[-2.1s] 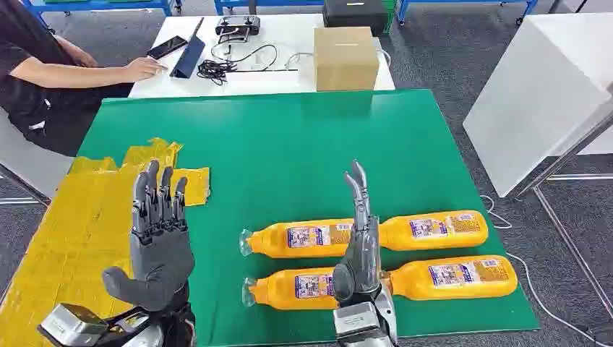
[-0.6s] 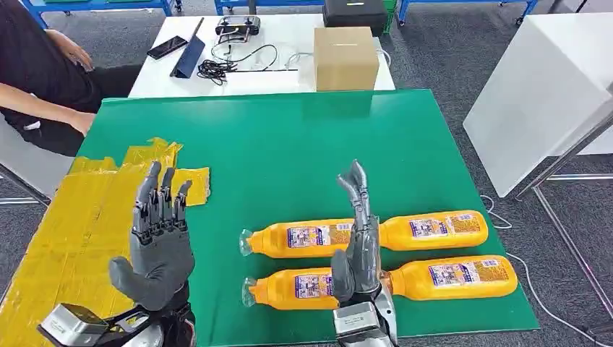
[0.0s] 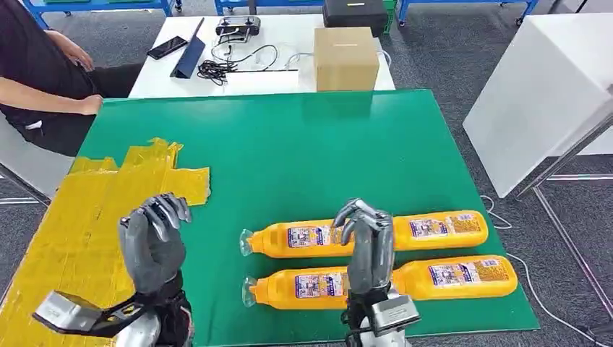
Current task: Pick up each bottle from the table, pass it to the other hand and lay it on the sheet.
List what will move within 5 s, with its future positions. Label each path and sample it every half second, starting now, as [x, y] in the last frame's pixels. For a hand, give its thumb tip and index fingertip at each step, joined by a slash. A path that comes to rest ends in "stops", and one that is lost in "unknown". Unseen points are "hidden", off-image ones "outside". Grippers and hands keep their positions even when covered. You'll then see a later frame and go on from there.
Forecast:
orange juice bottle: [314, 290] [314, 290] [314, 290] [314, 290] [314, 289] [314, 287] [314, 284] [309, 278] [295, 270] [300, 239] [273, 220]
left robot hand: [125, 220]/[153, 205] [116, 242]/[158, 188] [106, 254]/[136, 184] [97, 259]/[122, 186] [99, 256]/[123, 187] [102, 250]/[126, 185] [103, 242]/[128, 179] [109, 229]/[135, 174] [124, 231]/[148, 183] [170, 238]/[177, 189] [215, 248]/[201, 188]
right robot hand: [352, 261]/[333, 224] [375, 251]/[363, 201] [318, 285]/[331, 216] [302, 304]/[317, 233] [313, 311]/[320, 249] [314, 312]/[321, 260] [315, 306]/[322, 257] [315, 301]/[317, 259] [311, 299]/[312, 252] [310, 273]/[321, 224] [288, 256]/[297, 210]
human hand on the left: [102, 98]/[102, 108] [132, 84]/[136, 91] [110, 98]/[113, 105] [101, 103]/[103, 110] [102, 100]/[104, 108] [106, 96]/[108, 104] [101, 70]/[112, 81] [43, 4]/[75, 29] [44, 3]/[78, 30] [45, 5]/[77, 34] [53, 17]/[78, 37]
human hand on the right: [77, 63]/[93, 69] [79, 63]/[94, 69] [77, 61]/[94, 67] [76, 61]/[93, 67] [75, 61]/[92, 68] [75, 61]/[92, 68] [77, 56]/[94, 61] [72, 39]/[85, 39] [69, 33]/[82, 35] [69, 38]/[80, 43] [72, 40]/[81, 43]

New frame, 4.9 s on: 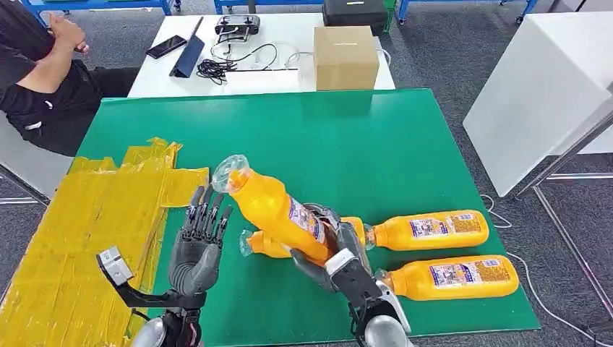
orange juice bottle: [282, 216] [241, 240] [230, 244] [223, 246] [220, 247] [220, 248] [152, 228] [137, 228] [146, 237] [155, 246] [159, 241]
orange juice bottle: [306, 238] [306, 238] [306, 238] [306, 238] [306, 238] [306, 238] [298, 217] [296, 221] stops
left robot hand: [215, 247]/[200, 188] [217, 250]/[202, 189] [217, 249]/[202, 189] [216, 251]/[203, 195] [217, 253]/[203, 204] [221, 254]/[202, 213] [189, 224]/[155, 197] [158, 251]/[138, 197] [173, 259]/[161, 210] [189, 266]/[185, 223] [192, 257]/[182, 214]
right robot hand: [293, 252]/[305, 206] [266, 272]/[266, 224] [257, 276]/[256, 227] [252, 277]/[248, 228] [249, 278]/[243, 228] [249, 281]/[243, 229] [285, 282]/[300, 215] [330, 265]/[322, 211] [327, 259]/[316, 207] [323, 253]/[311, 203] [314, 256]/[311, 204]
human hand on the left: [52, 15]/[84, 40] [58, 25]/[52, 22] [56, 32]/[34, 25] [62, 35]/[44, 36] [65, 34]/[51, 35] [59, 27]/[44, 17] [24, 14]/[46, 11] [21, 14]/[36, 2] [25, 17]/[44, 17] [30, 20]/[52, 32] [57, 69]/[72, 82]
human hand on the right: [75, 44]/[88, 49] [62, 25]/[54, 18] [62, 30]/[51, 36] [54, 31]/[39, 36] [47, 25]/[30, 25] [44, 11]/[33, 11] [44, 4]/[49, 29] [44, 10]/[40, 26] [46, 14]/[45, 33] [48, 19]/[51, 40] [64, 36]/[72, 54]

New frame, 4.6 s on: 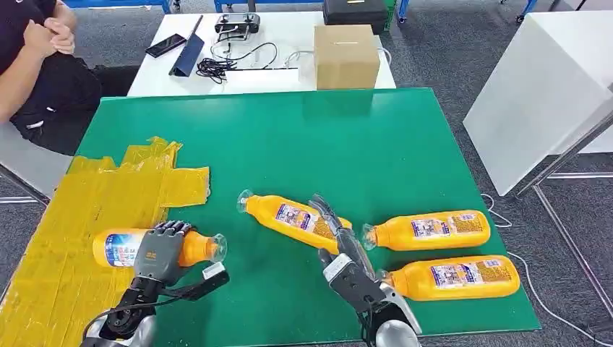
orange juice bottle: [157, 248] [159, 240] [161, 231] [151, 228] [105, 232] hidden [98, 67] [159, 73] stops
orange juice bottle: [296, 221] [296, 221] [296, 221] [296, 221] [296, 221] [296, 221] [296, 220] [297, 213] [292, 212] [277, 204] [263, 198]
left robot hand: [192, 267]/[190, 225] [192, 255]/[180, 211] [193, 242]/[170, 196] [161, 232]/[123, 180] [116, 258]/[78, 192] [98, 246]/[97, 190] [97, 241]/[99, 183] [99, 229]/[105, 173] [101, 225]/[115, 173] [115, 232]/[137, 190] [134, 240]/[159, 203]
right robot hand: [322, 252]/[309, 202] [312, 257]/[312, 204] [302, 262]/[314, 207] [300, 270]/[320, 211] [309, 264]/[325, 208] [293, 232]/[317, 187] [294, 229]/[311, 189] [301, 233]/[309, 199] [299, 235]/[307, 202] [293, 236]/[297, 195] [286, 237]/[288, 189]
human hand on the left: [31, 21]/[54, 34] [64, 82]/[77, 94] [97, 142]/[100, 153] [103, 196]/[96, 231] [65, 201]/[57, 233] outside [108, 87]/[128, 106] [146, 102]/[157, 119] [94, 122]/[98, 129] stops
human hand on the right: [48, 20]/[52, 41] [68, 40]/[77, 58] [88, 59]/[102, 74] [98, 72]/[115, 86] [98, 72]/[116, 86] [100, 70]/[116, 84] [102, 69]/[118, 82] [97, 71]/[113, 83] stops

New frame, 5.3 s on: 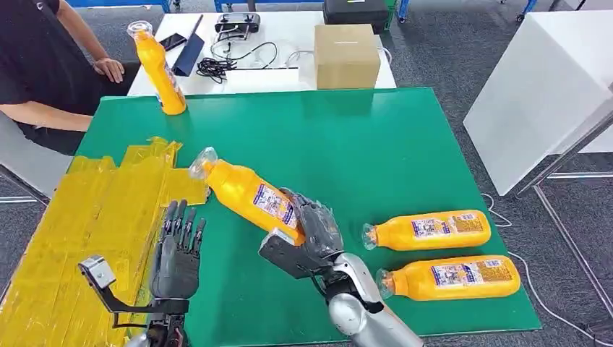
orange juice bottle: [257, 199] [244, 210] [218, 230] [206, 239] [194, 248] [187, 253] [186, 253] [171, 248] [155, 240] [161, 244] [159, 253]
left robot hand: [158, 246]/[172, 201] [210, 243]/[189, 199] [199, 245]/[178, 211] [197, 249]/[179, 209] [196, 253]/[179, 207] [195, 254]/[181, 214] [199, 252]/[184, 225] [197, 244]/[175, 218] [186, 239]/[161, 209] [182, 267]/[175, 217] [183, 272]/[176, 226]
right robot hand: [282, 239]/[282, 190] [268, 245]/[271, 199] [239, 262]/[243, 213] [231, 270]/[232, 219] [223, 278]/[220, 225] [218, 283]/[211, 230] [220, 286]/[208, 230] [236, 290]/[235, 222] [278, 280]/[298, 209] [301, 273]/[306, 207] [296, 267]/[300, 205]

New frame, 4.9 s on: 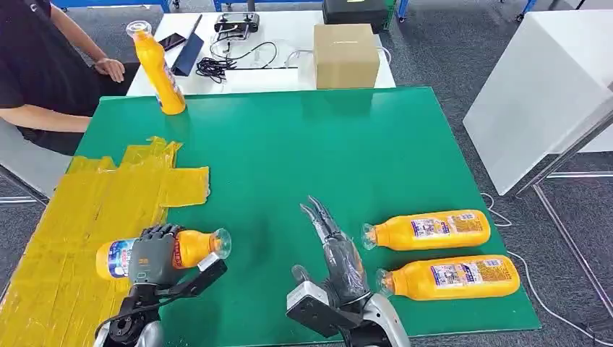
orange juice bottle: [161, 253] [151, 251] [144, 250] [146, 246] [82, 255] [34, 263] [17, 105] [125, 75] stops
left robot hand: [184, 273]/[178, 226] [182, 269]/[168, 224] [180, 262]/[157, 217] [182, 238]/[145, 195] [111, 264]/[100, 213] [59, 287]/[70, 229] [60, 285]/[75, 227] [70, 283]/[84, 224] [83, 277]/[97, 219] [97, 272]/[111, 214] [108, 271]/[122, 215]
right robot hand: [296, 267]/[301, 205] [295, 267]/[299, 205] [295, 269]/[299, 206] [297, 274]/[304, 209] [352, 314]/[377, 246] [414, 345]/[448, 280] [450, 346]/[485, 286] [431, 328]/[469, 261] [462, 286]/[488, 218] [473, 255]/[492, 187] [424, 286]/[456, 220]
human hand on the left: [93, 118]/[97, 126] [96, 108]/[99, 117] [101, 114]/[102, 124] [115, 184]/[104, 200] [65, 220]/[49, 239] [26, 237]/[8, 257] [8, 92]/[29, 126] [127, 94]/[137, 110] [108, 108]/[115, 119] [94, 119]/[98, 126] [93, 119]/[97, 127]

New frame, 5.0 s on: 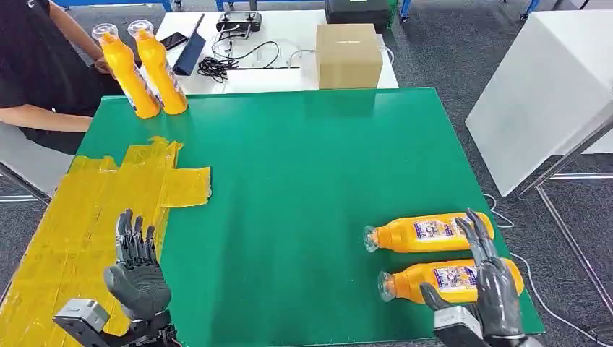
orange juice bottle: [454, 282] [453, 280] [453, 280] [453, 280] [453, 280] [453, 280] [453, 280] [452, 279] [448, 279] [440, 281] [425, 265]
left robot hand: [108, 271]/[122, 215] [102, 272]/[117, 218] [101, 270]/[116, 218] [102, 266]/[118, 215] [105, 260]/[121, 208] [107, 253]/[125, 202] [108, 252]/[126, 202] [111, 250]/[129, 201] [114, 247]/[134, 199] [119, 243]/[139, 195] [110, 250]/[131, 201]
right robot hand: [424, 286]/[456, 220] [491, 327]/[500, 258] [522, 336]/[532, 269] [523, 327]/[544, 268] [510, 316]/[529, 266] [492, 304]/[505, 261] [485, 301]/[497, 256] [478, 300]/[485, 254] [470, 299]/[475, 254] [463, 299]/[467, 262] [446, 289]/[451, 249]

